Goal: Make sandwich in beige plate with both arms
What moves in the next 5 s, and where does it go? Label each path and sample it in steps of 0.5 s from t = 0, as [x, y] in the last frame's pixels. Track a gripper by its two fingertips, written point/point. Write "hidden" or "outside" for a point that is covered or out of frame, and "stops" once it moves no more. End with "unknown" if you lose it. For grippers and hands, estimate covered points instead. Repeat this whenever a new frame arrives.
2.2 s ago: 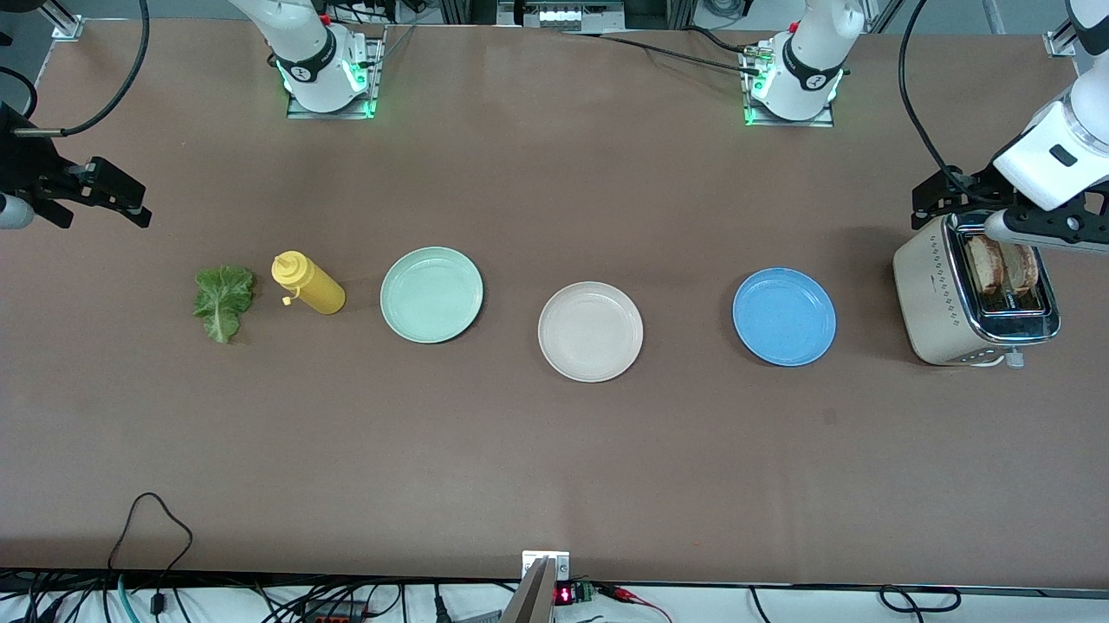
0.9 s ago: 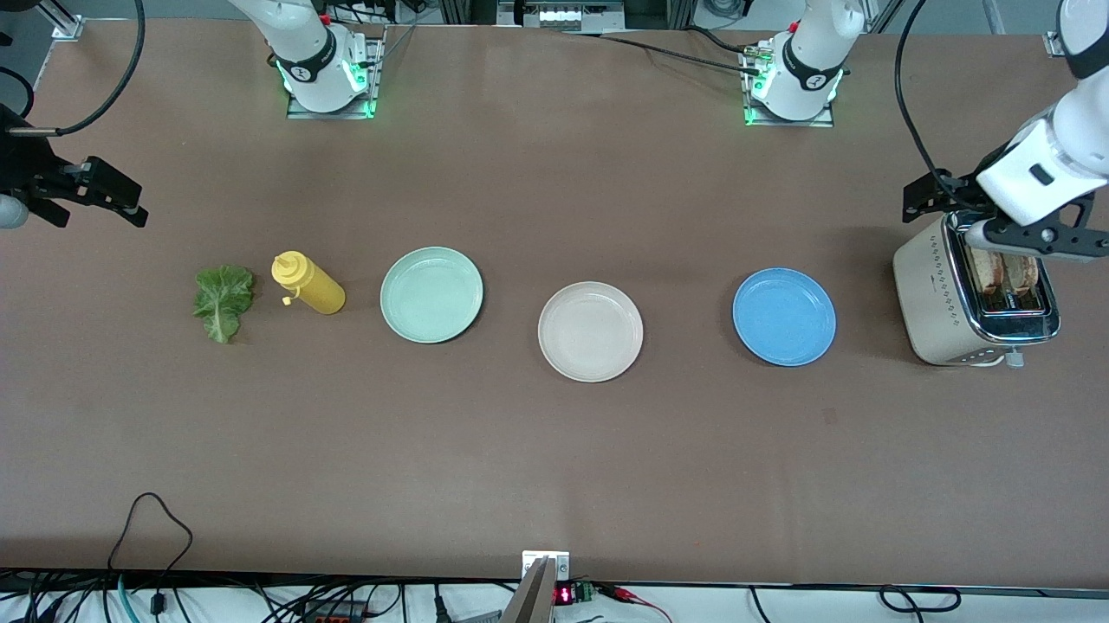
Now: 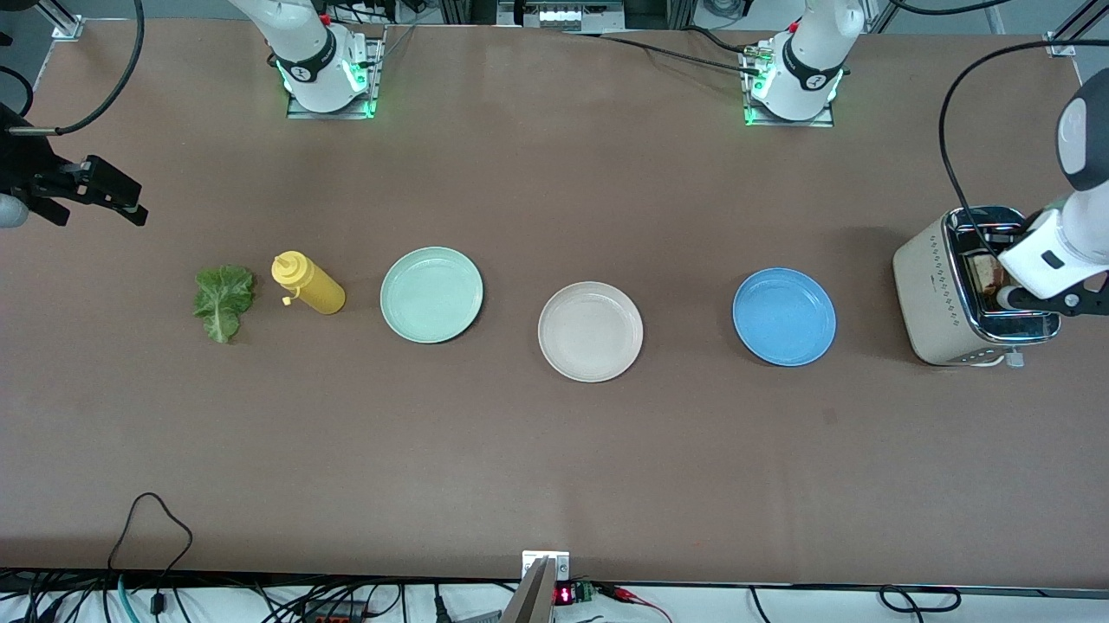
bread slice: [982, 268] [982, 268] [982, 268] [984, 268] [989, 267] [991, 260] [885, 263] [723, 257] [638, 298] [604, 327] [595, 326]
robot's left gripper: [969, 250]/[1041, 253] [974, 271]/[1041, 276] [965, 267]/[1024, 271] [973, 262]/[996, 264] [995, 257]/[1001, 258] [1025, 234]/[1032, 235] [911, 247]/[918, 249] [736, 240]/[740, 243] [650, 296]/[652, 297] [616, 319]/[617, 321] [608, 318]/[609, 320]
robot's right gripper: [68, 220]/[141, 220] [69, 220]/[141, 220] [86, 214]/[155, 214] [94, 214]/[161, 207] [105, 229]/[161, 206] [136, 260]/[174, 221] [186, 288]/[211, 241] [239, 305]/[256, 258] [273, 307]/[288, 263] [294, 313]/[307, 270] [311, 311]/[322, 267]

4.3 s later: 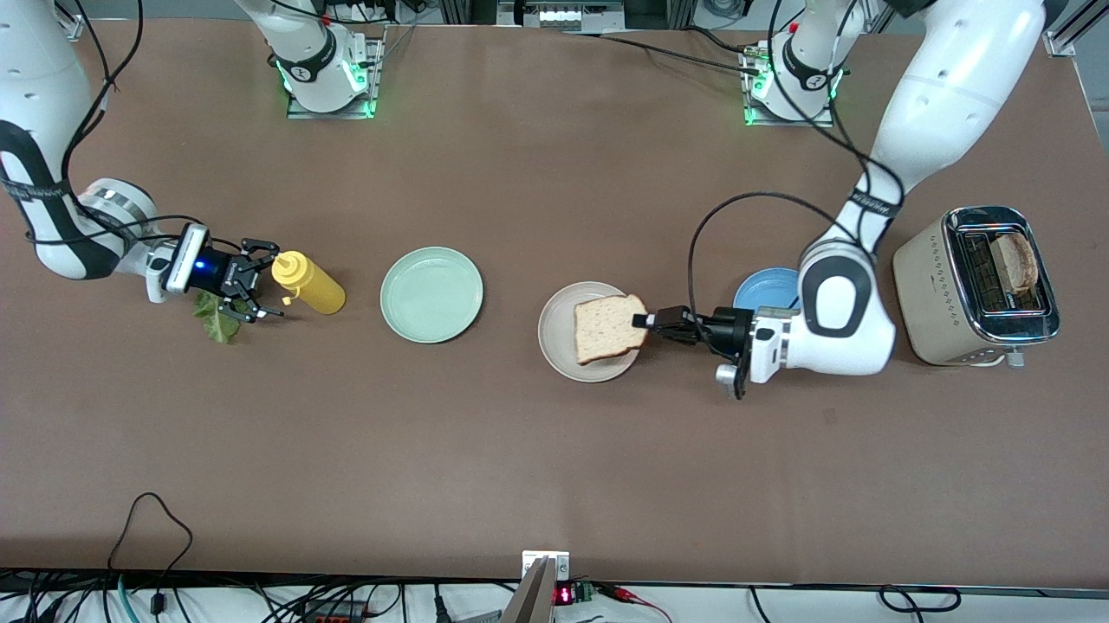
bread slice: [608, 327] [599, 326] [590, 326] [586, 327] [591, 331] stops
yellow mustard bottle: [308, 282] [310, 281] [312, 281] [312, 284] [306, 298] [311, 315] [350, 328] [399, 327] [441, 318] [472, 309] [496, 311]
robot's left gripper: [633, 320]/[634, 321] [608, 315]/[609, 317] [604, 319]/[604, 320] [609, 315]/[616, 329] [638, 310]/[660, 340] [664, 294]/[698, 325] [722, 278]/[770, 308] [816, 282]/[878, 305] [906, 266]/[976, 279] [913, 229]/[983, 239] [914, 220]/[982, 230]
robot's right gripper: [283, 311]/[297, 268] [303, 312]/[315, 269] [321, 307]/[330, 263] [332, 301]/[338, 271] [331, 313]/[336, 292] [332, 337]/[339, 314] [354, 352]/[364, 329] [394, 348]/[404, 327] [433, 335]/[444, 316] [463, 327]/[471, 309] [488, 332]/[493, 316]

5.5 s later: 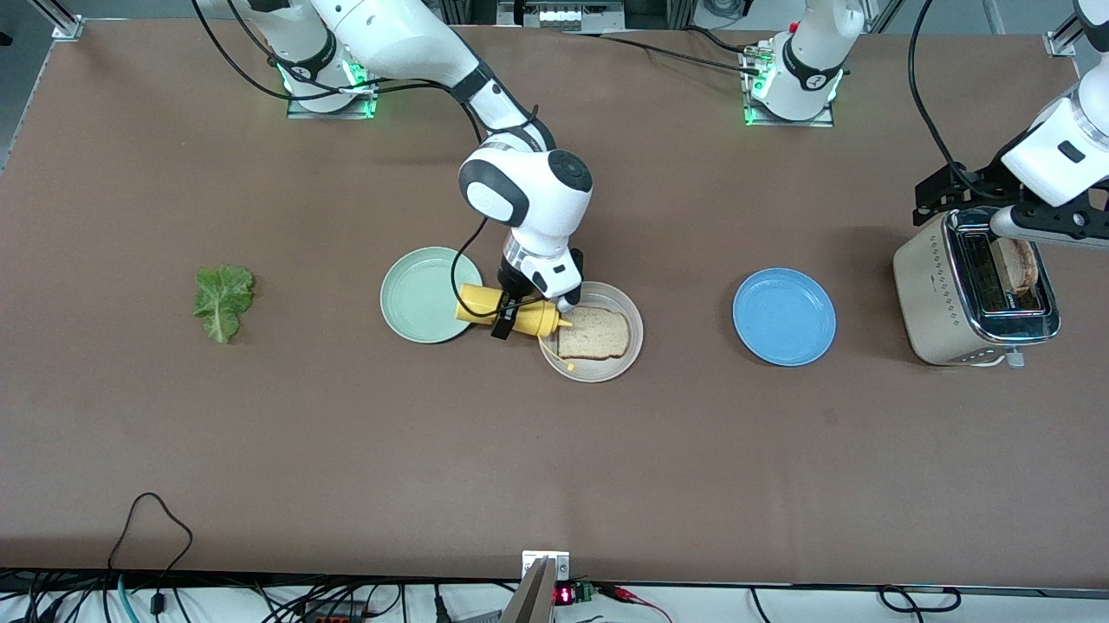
yellow mustard bottle: [509, 311] [501, 320] [460, 310] [406, 297] [351, 284] [309, 277] stops
robot's right gripper: [495, 332]/[498, 316] [486, 341]/[490, 325] [448, 331]/[456, 312] [396, 314]/[405, 292] [355, 306]/[363, 284] [332, 297]/[337, 276] [337, 297]/[342, 277] [334, 296]/[338, 276] [331, 303]/[337, 273] [304, 314]/[317, 270] [277, 302]/[287, 257]

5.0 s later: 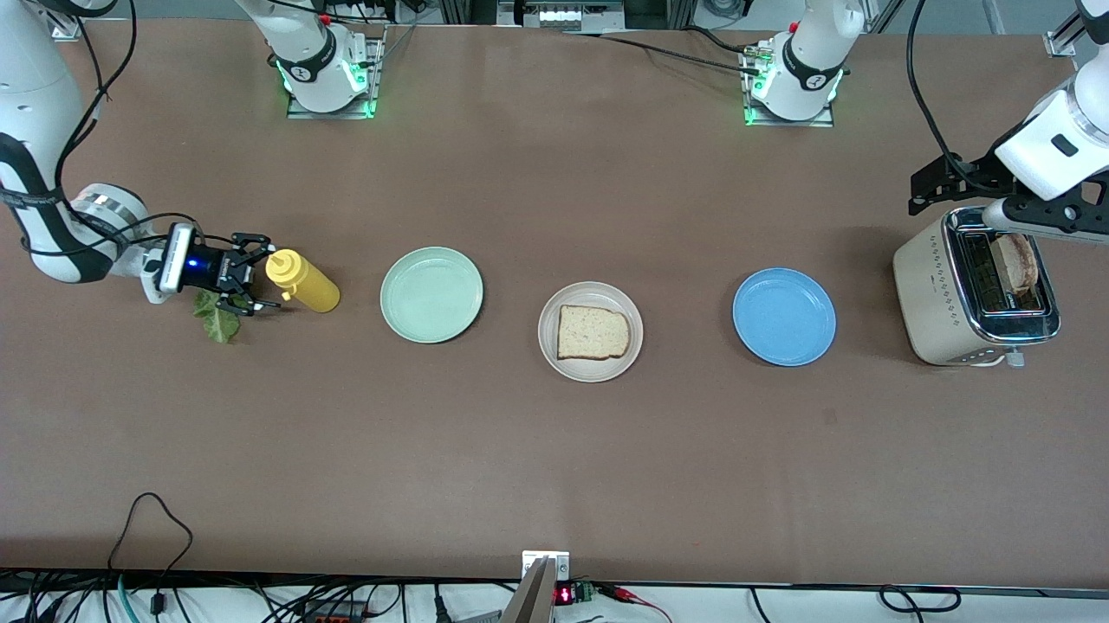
green lettuce leaf: [222, 301] [222, 301] [222, 301] [222, 301] [222, 301] [222, 301] [223, 300] [222, 294] [217, 281] [213, 269] [283, 283]
robot's right gripper: [279, 303]/[289, 258] [237, 291]/[244, 246] [176, 289]/[187, 241] [135, 309]/[167, 273] [150, 330]/[192, 309] [186, 335]/[228, 320] [205, 334]/[227, 326] [216, 333]/[218, 332] [171, 318]/[173, 316] [187, 296]/[189, 293] [335, 278]/[336, 275]

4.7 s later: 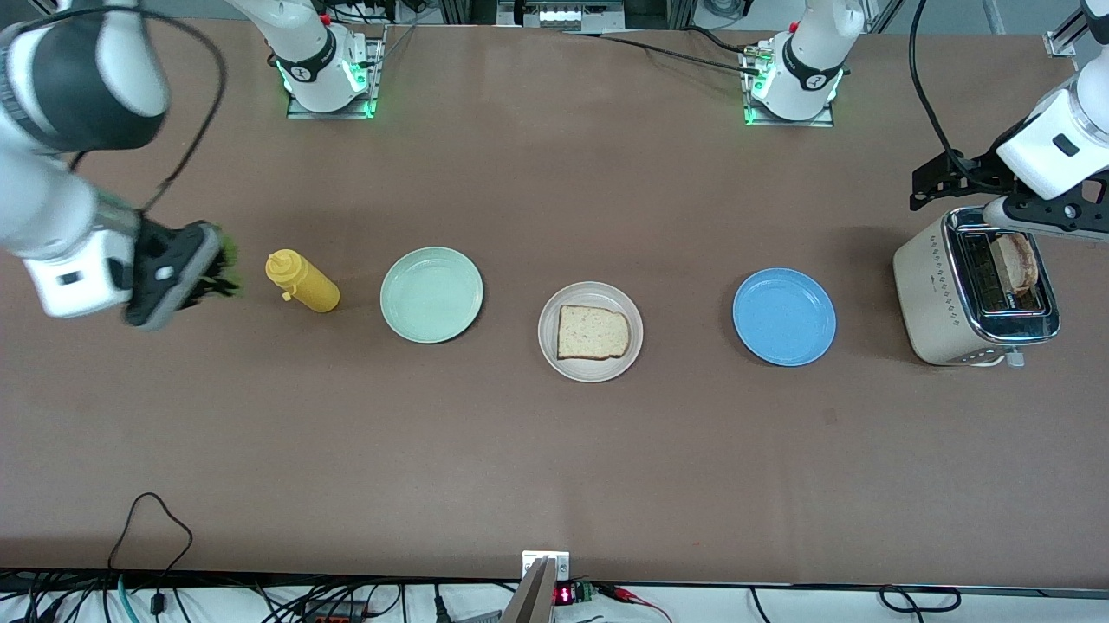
green lettuce leaf: [211, 265] [325, 294] [439, 323] [551, 351] [572, 350] [589, 349] stops
robot's left gripper: [914, 205]/[982, 214] [914, 205]/[982, 214] [914, 205]/[983, 214] [915, 205]/[983, 214] [915, 204]/[983, 214] [914, 204]/[983, 214] [914, 204]/[982, 214] [937, 214]/[1003, 219] [956, 221]/[1019, 219] [991, 268]/[1055, 272] [1001, 269]/[1060, 273]
robot's right gripper: [228, 291]/[230, 288] [393, 285]/[395, 282] [532, 328]/[533, 326] [578, 357]/[579, 355] [606, 347]/[608, 344] [600, 357]/[618, 332] [517, 344]/[554, 299] [374, 336]/[425, 298] [253, 336]/[312, 308] [168, 319]/[232, 299] [117, 290]/[184, 282]

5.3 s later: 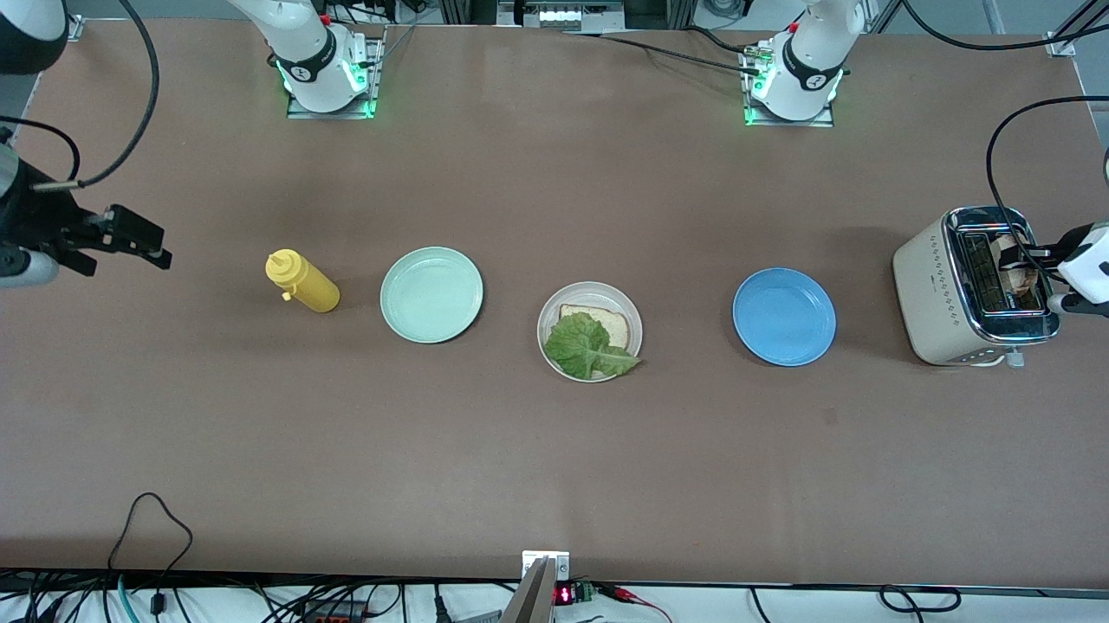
bread slice: [1014, 267] [1014, 267] [1018, 268] [996, 282] [897, 274] [741, 254] [613, 278] [585, 303] [587, 317] stops
robot's left gripper: [1002, 265]/[1045, 268] [1014, 264]/[1022, 264] [1018, 259]/[1023, 259] [1017, 270]/[1024, 272] [922, 257]/[928, 260] [769, 248]/[773, 251] [629, 282]/[631, 284] [612, 306]/[612, 308] [611, 317]/[611, 320] [611, 317]/[612, 323] [638, 308]/[642, 339]
robot's right gripper: [96, 270]/[166, 264] [102, 228]/[171, 222] [99, 227]/[169, 222] [102, 228]/[172, 223] [96, 238]/[168, 234] [90, 252]/[162, 248] stops

